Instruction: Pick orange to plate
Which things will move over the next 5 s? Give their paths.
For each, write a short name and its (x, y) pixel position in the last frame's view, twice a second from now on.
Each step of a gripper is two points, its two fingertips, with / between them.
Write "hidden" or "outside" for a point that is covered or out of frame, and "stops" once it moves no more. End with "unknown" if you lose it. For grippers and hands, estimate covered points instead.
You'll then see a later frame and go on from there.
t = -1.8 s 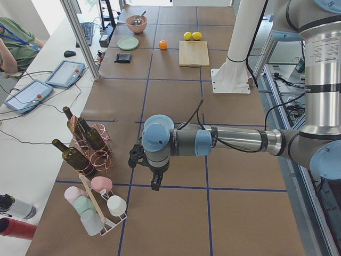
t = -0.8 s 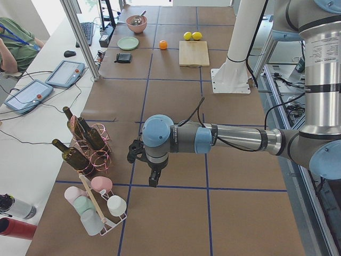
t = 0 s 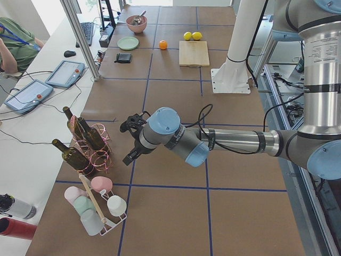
light blue plate: hidden hidden (159, 127) (159, 127) (159, 127) (159, 127) (159, 127) (157, 119) (155, 107) (154, 95) (158, 87)
robot's left gripper: (127, 161)/(142, 148) (128, 148)/(142, 135) (141, 139)/(150, 125) (151, 142)/(154, 128) (158, 144)/(159, 133) (162, 144)/(161, 133) (161, 143)/(161, 134) (161, 141)/(161, 137) (160, 131)/(160, 130) (154, 103)/(154, 103) (161, 85)/(161, 84)

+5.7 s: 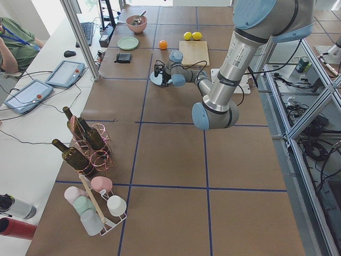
robot's left gripper: (163, 86)/(163, 85) (160, 88)/(161, 81) (147, 103)/(153, 93) (128, 141)/(141, 131) (137, 186)/(149, 170) (154, 198)/(161, 177) (155, 195)/(161, 175) stops
robot's right gripper: (165, 2)/outside (165, 2)/outside (165, 2)/outside (165, 2)/outside (165, 3)/outside (165, 7)/(161, 3) (162, 23)/(159, 18) (162, 37)/(160, 32) (164, 45)/(162, 39) (165, 48)/(162, 42) (164, 49)/(161, 42)

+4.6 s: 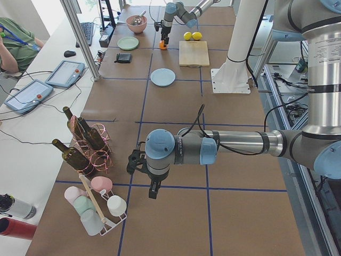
orange: (163, 45) (163, 45) (162, 45) (158, 51) (157, 60) (159, 69) (160, 76) stops
robot's right gripper: (164, 48)/(162, 42) (164, 49)/(161, 43) (163, 50)/(161, 44) (157, 55)/(156, 50) (153, 69)/(153, 62) (157, 78)/(158, 72) (158, 80)/(159, 72) (152, 69)/(152, 60) (146, 35)/(144, 29) (152, 13)/(148, 8) (167, 8)/(165, 3)

